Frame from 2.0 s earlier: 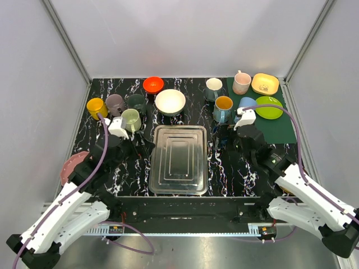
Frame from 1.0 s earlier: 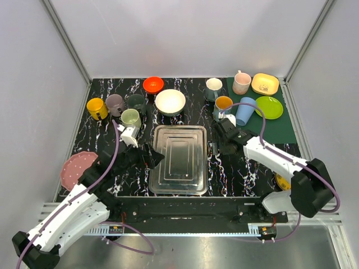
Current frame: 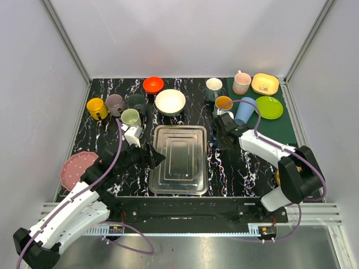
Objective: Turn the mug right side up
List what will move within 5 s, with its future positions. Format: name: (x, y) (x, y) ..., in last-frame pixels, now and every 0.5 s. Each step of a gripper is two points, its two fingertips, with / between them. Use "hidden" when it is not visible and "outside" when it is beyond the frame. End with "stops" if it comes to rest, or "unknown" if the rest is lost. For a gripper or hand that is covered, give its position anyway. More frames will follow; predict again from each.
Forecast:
dark blue mug: (219, 136) (207, 124) (189, 120) (186, 119) (188, 117) (188, 120) (172, 116) (165, 136) (168, 139) stops
left gripper: (158, 164)/(165, 157) (165, 157)/(171, 151) (178, 145)/(181, 141) (186, 138)/(188, 135) (189, 134)/(190, 131) (187, 137)/(189, 135) (171, 133)/(173, 130) (166, 149)/(169, 146) (167, 151)/(172, 149) (166, 144)/(173, 139) (161, 153)/(166, 143)
right gripper: (218, 147)/(221, 149) (213, 136)/(215, 139) (192, 135)/(194, 138) (189, 134)/(191, 137) (190, 133)/(192, 136) (187, 139)/(189, 142) (195, 145)/(204, 152) (210, 146)/(218, 155) (215, 147)/(221, 158) (218, 136)/(222, 148) (215, 126)/(225, 130)

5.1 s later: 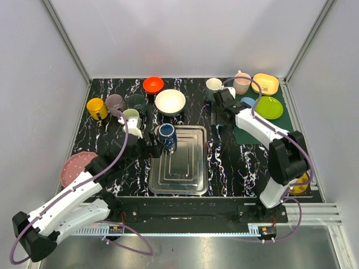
light blue butterfly mug: hidden (222, 111) (222, 110) (216, 109) (197, 113) (195, 115) (199, 115) (199, 118) (192, 127) (188, 129) (185, 131)
left gripper: (160, 157)/(164, 146) (161, 160)/(165, 148) (163, 159)/(167, 147) (168, 153)/(174, 142) (187, 143)/(192, 137) (200, 135)/(203, 132) (200, 133)/(203, 130) (197, 136)/(199, 132) (188, 142)/(191, 138) (185, 143)/(190, 140) (182, 142)/(190, 140)
right gripper: (213, 123)/(225, 125) (219, 117)/(225, 117) (222, 116)/(225, 117) (221, 117)/(224, 120) (203, 123)/(205, 125) (201, 126)/(203, 128) (206, 126)/(210, 131) (213, 127)/(220, 135) (225, 132)/(233, 144) (226, 136)/(233, 147) (226, 138)/(232, 148)

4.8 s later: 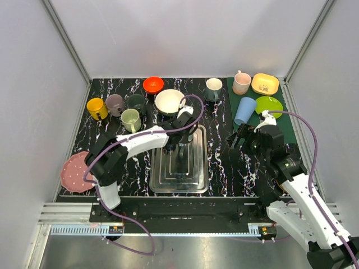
grey-blue mug with white inside: (213, 90) (213, 90) (213, 90) (213, 90) (214, 93) (214, 96) (209, 97) (205, 101) (207, 102) (210, 106) hidden
left gripper: (183, 143)/(188, 141) (180, 140)/(193, 137) (172, 143)/(181, 129) (165, 151)/(171, 136) (166, 152)/(171, 137) (166, 153)/(172, 138) (189, 136)/(193, 128) (204, 124)/(207, 120) (209, 120)/(211, 117) (211, 123)/(212, 120) (207, 131)/(209, 128)
right gripper: (226, 139)/(232, 149) (224, 135)/(230, 144) (207, 100)/(218, 103) (211, 97)/(217, 99) (214, 99)/(218, 101) (216, 100)/(220, 102) (213, 107)/(216, 110) (211, 114)/(213, 117) (213, 116)/(214, 119) (212, 122)/(214, 125) (219, 127)/(224, 134)

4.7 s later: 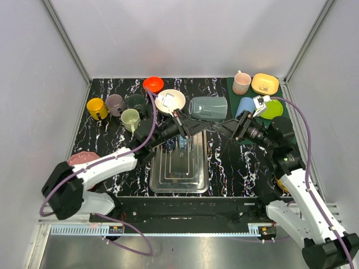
grey-blue mug with white inside: (208, 109) hidden hidden hidden (203, 129) stops
left gripper: (208, 126)/(210, 123) (206, 134)/(209, 131) (204, 142)/(208, 140) (200, 145)/(206, 143) (198, 144)/(203, 141) (197, 144)/(203, 141) (196, 144)/(201, 142) (196, 146)/(205, 144) (187, 145)/(198, 144) (160, 139)/(171, 137) (133, 134)/(143, 131)
right gripper: (211, 125)/(215, 129) (224, 128)/(229, 137) (237, 131)/(243, 144) (243, 134)/(248, 149) (241, 136)/(246, 150) (240, 137)/(245, 151) (240, 138)/(245, 151) (240, 138)/(245, 151) (238, 138)/(243, 151) (233, 138)/(239, 150) (228, 137)/(235, 150)

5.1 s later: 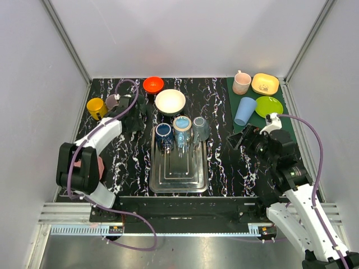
light green mug: (131, 120) (131, 121) (131, 123) (150, 106) (196, 106) (197, 105) (197, 104) (198, 104) (203, 111) (208, 132) (203, 153)
left gripper: (130, 133)/(140, 131) (130, 132)/(137, 130) (130, 132)/(134, 130) (148, 122)/(149, 119) (186, 122)/(189, 119) (189, 122)/(191, 119) (190, 122)/(193, 120) (192, 124)/(194, 121) (182, 134)/(185, 130) (159, 141)/(164, 132) (144, 150)/(151, 135)
right gripper: (227, 137)/(234, 150) (227, 138)/(234, 150) (226, 138)/(233, 150) (211, 131)/(218, 138) (193, 133)/(198, 137) (193, 128)/(197, 132) (194, 123)/(197, 127) (194, 119)/(196, 123) (201, 126)/(203, 129) (211, 144)/(213, 147) (208, 163)/(211, 165)

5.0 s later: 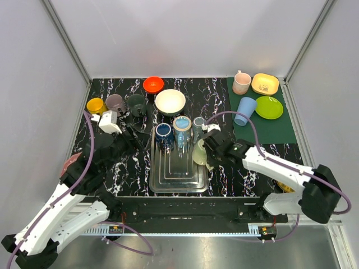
light green mug: (203, 153) (198, 153) (193, 153) stops
dark grey-green mug: (137, 105) (137, 105) (137, 105) (137, 105) (137, 105) (137, 105) (136, 104) (133, 94) (163, 92) (184, 98) (186, 100)
left gripper: (144, 150)/(151, 134) (144, 152)/(151, 137) (145, 154)/(151, 139) (137, 139)/(144, 130) (135, 122)/(146, 117) (134, 116)/(142, 114) (134, 115)/(139, 114) (130, 108)/(134, 106) (157, 109)/(159, 106) (176, 115)/(179, 113) (177, 117)/(180, 114)
right gripper: (208, 163)/(211, 165) (203, 162)/(206, 165) (198, 162)/(202, 164) (194, 148)/(201, 157) (199, 141)/(207, 153) (204, 139)/(211, 152) (204, 138)/(211, 152) (199, 137)/(206, 150) (192, 125)/(201, 136) (188, 118)/(195, 125) (187, 123)/(192, 128)

